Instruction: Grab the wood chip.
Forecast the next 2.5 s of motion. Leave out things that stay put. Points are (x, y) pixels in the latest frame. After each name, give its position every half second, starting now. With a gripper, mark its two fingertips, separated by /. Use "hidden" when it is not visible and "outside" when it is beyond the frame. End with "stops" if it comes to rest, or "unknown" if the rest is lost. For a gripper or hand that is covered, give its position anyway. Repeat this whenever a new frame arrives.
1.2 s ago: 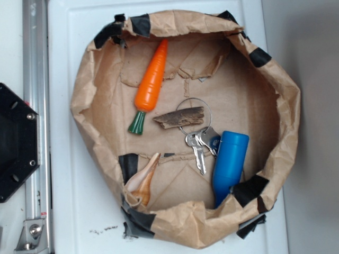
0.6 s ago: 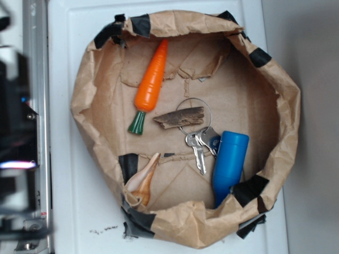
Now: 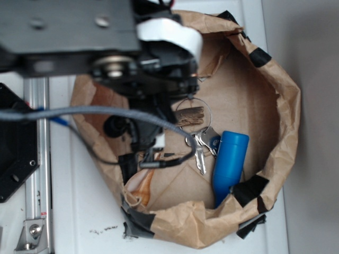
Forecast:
silver keys on ring: (200, 138) (200, 137) (205, 135) (209, 134) stops
black robot gripper: (148, 137)/(158, 85) (169, 135)/(175, 94) (187, 130)/(190, 103) (188, 127)/(190, 107) (177, 126)/(180, 107) (168, 126)/(172, 106)

